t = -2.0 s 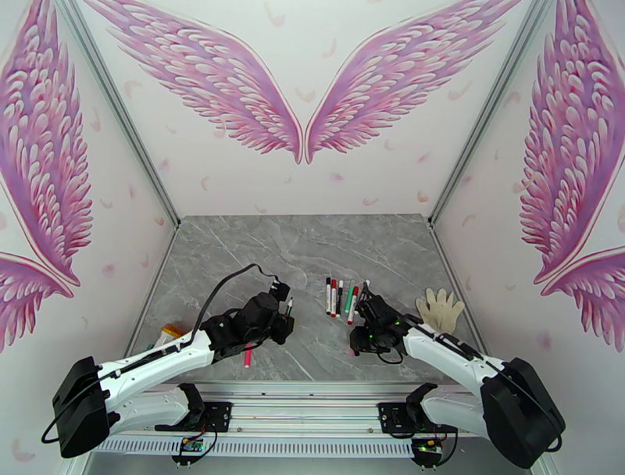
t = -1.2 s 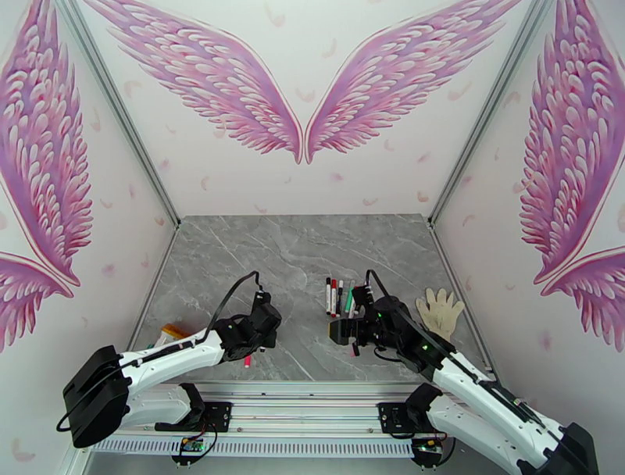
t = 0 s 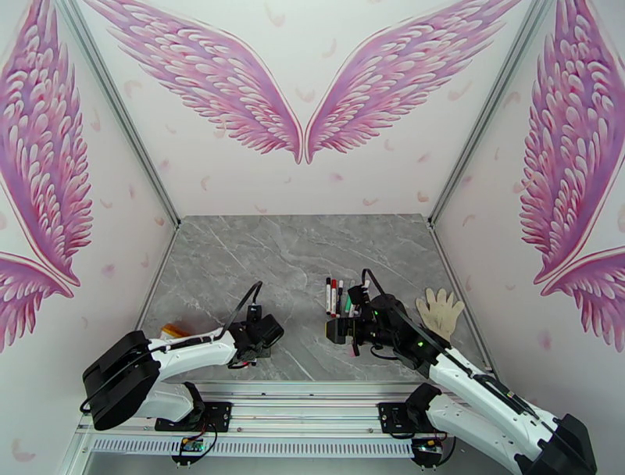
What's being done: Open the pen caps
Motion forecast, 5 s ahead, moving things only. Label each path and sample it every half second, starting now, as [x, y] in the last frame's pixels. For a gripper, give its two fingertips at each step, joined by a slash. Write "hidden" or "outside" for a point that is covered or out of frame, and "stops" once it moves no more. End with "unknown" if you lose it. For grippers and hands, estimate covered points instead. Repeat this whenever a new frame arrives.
black marker with white ends: [362, 298] [362, 298] [362, 298] hidden [362, 298] [362, 298] [364, 298] [365, 298] [358, 298] [349, 299] [341, 299]
white pen cap: [367, 284] [367, 284] [367, 284] hidden hidden hidden hidden hidden hidden hidden [343, 280]
left gripper: [250, 349]/[258, 350] [245, 335]/[268, 339] [262, 319]/[288, 324] [265, 312]/[293, 319] [265, 312]/[293, 319] [266, 313]/[295, 319] [267, 313]/[295, 320] [267, 313]/[296, 320] [274, 311]/[302, 316] [281, 308]/[309, 313] [289, 305]/[317, 309]
right gripper: [325, 330]/[352, 325] [325, 330]/[352, 325] [331, 321]/[355, 316] [341, 307]/[361, 303] [353, 295]/[369, 293] [359, 290]/[373, 289] [360, 288]/[371, 287] [363, 287]/[369, 287] [357, 288]/[362, 287] [348, 290]/[354, 287] [340, 291]/[345, 286]

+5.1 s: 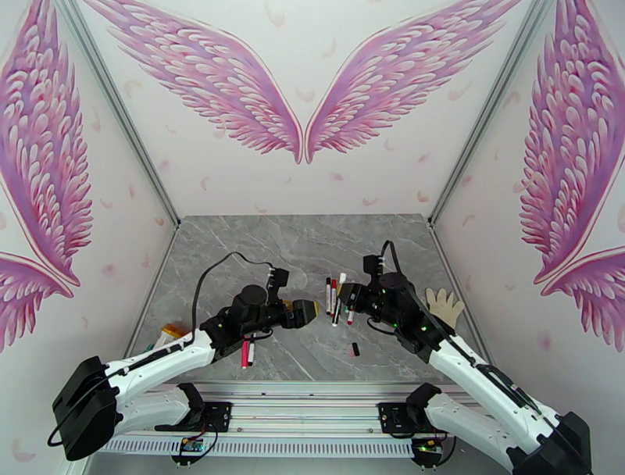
black marker with white ends: [339, 299] [330, 296] [325, 296] [322, 299] [319, 302] [322, 304] [325, 306] [328, 308] [331, 310] [333, 312] [327, 322]
white pen cap: [343, 280] [335, 276] [331, 276] [328, 279] [326, 282] hidden hidden hidden hidden hidden hidden
left gripper: [290, 305]/[318, 308] [302, 306]/[330, 311] [306, 306]/[333, 312] [310, 308]/[329, 314] [317, 313]/[325, 319] [319, 317]/[327, 322] [320, 320]/[329, 326] [322, 324]/[330, 330] [324, 323]/[333, 330] [328, 325]/[336, 331] [322, 334]/[328, 339]
right gripper: [338, 291]/[344, 286] [329, 289]/[335, 284] [325, 289]/[331, 284] [322, 290]/[328, 286] [320, 292]/[326, 287] [322, 292]/[328, 287] [324, 291]/[330, 286] [326, 290]/[332, 285] [328, 289]/[335, 285] [335, 284]/[342, 280] [350, 280]/[356, 276]

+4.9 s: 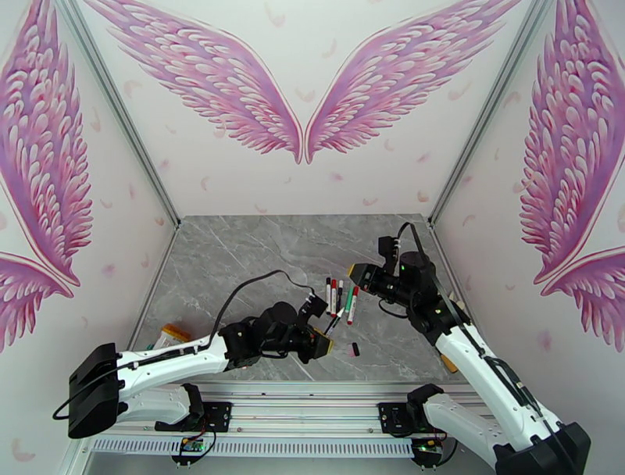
black marker with white ends: [331, 325] [312, 308] [309, 306] [311, 309] [312, 310] [312, 312] [311, 312] [296, 318] [284, 326] hidden hidden
left gripper: [325, 337]/[331, 343] [307, 320]/[314, 324] [305, 319]/[312, 323] [307, 322]/[314, 326] [308, 323]/[315, 327] [309, 324]/[316, 328] [307, 324]/[314, 328] [294, 327]/[300, 331] [277, 337]/[283, 340] [266, 348]/[271, 350] [262, 354]/[268, 355]
right gripper: [348, 273]/[353, 269] [358, 310]/[364, 307] [361, 331]/[367, 329] [361, 342]/[367, 341] [359, 346]/[366, 345] [356, 346]/[363, 345] [350, 347]/[357, 346] [346, 342]/[359, 340] [340, 334]/[358, 331] [329, 327]/[353, 323] [328, 327]/[353, 323]

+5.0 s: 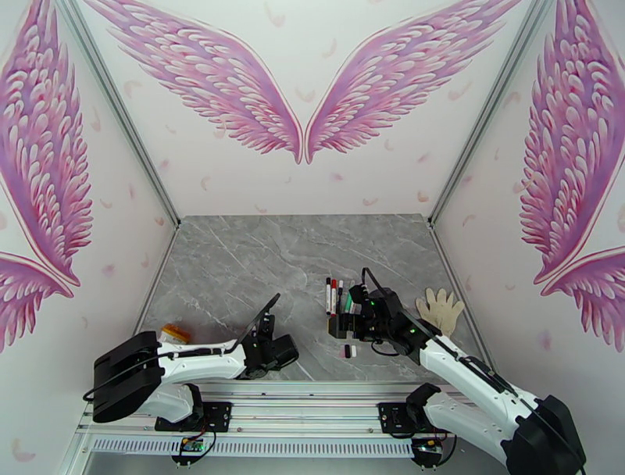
white marker with red end: [353, 306] [353, 306] [353, 306] [353, 306] [353, 306] [353, 306] [353, 305] [352, 305] [346, 305] [340, 306] [334, 306]
red pen cap: hidden hidden [355, 291] [355, 291] hidden hidden hidden hidden hidden hidden [336, 285]
left gripper: [262, 354]/[268, 355] [259, 354]/[270, 356] [254, 336]/[276, 341] [274, 327]/[302, 334] [280, 323]/[310, 332] [283, 325]/[311, 334] [285, 327]/[312, 336] [289, 328]/[315, 336] [297, 323]/[324, 332] [306, 319]/[333, 328] [312, 315]/[340, 324]
right gripper: [328, 327]/[353, 323] [328, 327]/[353, 323] [337, 319]/[360, 315] [344, 302]/[364, 298] [351, 292]/[367, 290] [351, 292]/[364, 290] [351, 291]/[361, 290] [350, 290]/[357, 290] [344, 290]/[351, 288] [338, 290]/[345, 287] [332, 290]/[339, 286]

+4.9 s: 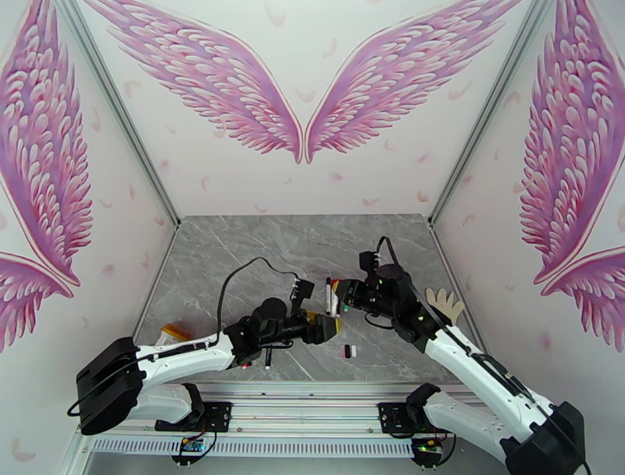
white marker with red end: [335, 306] [330, 305] [328, 308] [328, 313] [328, 316] [328, 315] [324, 315] [315, 318] [307, 322] [288, 312] [291, 313]
left gripper: [312, 316]/[340, 324] [312, 314]/[339, 321] [316, 318]/[337, 324] [321, 324]/[335, 331] [324, 328]/[333, 335] [324, 328]/[333, 334] [321, 327]/[330, 333] [313, 328]/[322, 333] [306, 329]/[313, 334] [289, 321]/[297, 325] [291, 322]/[298, 325]
right gripper: [333, 290]/[340, 285] [330, 291]/[336, 286] [327, 292]/[334, 287] [326, 294]/[333, 289] [325, 296]/[332, 291] [325, 296]/[332, 291] [326, 292]/[333, 287] [330, 286]/[337, 282] [335, 280]/[342, 277] [353, 313]/[359, 310] [360, 330]/[367, 327]

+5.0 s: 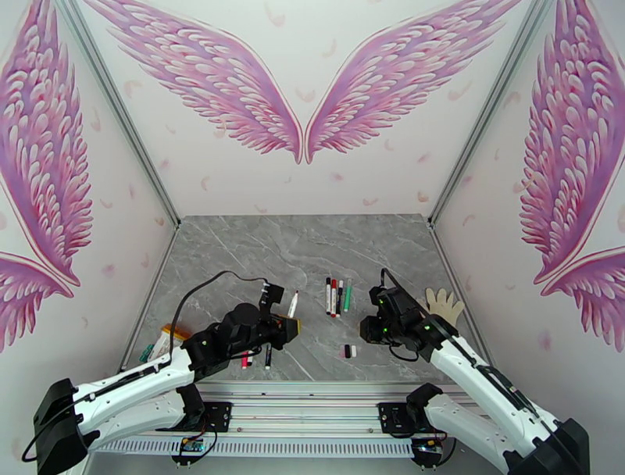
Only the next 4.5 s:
left gripper: [291, 322]/[298, 325] [292, 324]/[300, 328] [293, 325]/[301, 329] [292, 326]/[300, 330] [291, 328]/[299, 331] [288, 338]/[295, 340] [286, 348]/[293, 350] [284, 351]/[291, 353] [280, 352]/[295, 355] [279, 340]/[301, 345]
right gripper: [360, 330]/[367, 327] [358, 340]/[364, 338] [355, 343]/[364, 341] [353, 341]/[366, 339] [347, 337]/[365, 334] [334, 329]/[359, 325] [330, 330]/[357, 326] [330, 330]/[357, 326] [330, 330]/[357, 326] [333, 326]/[360, 322]

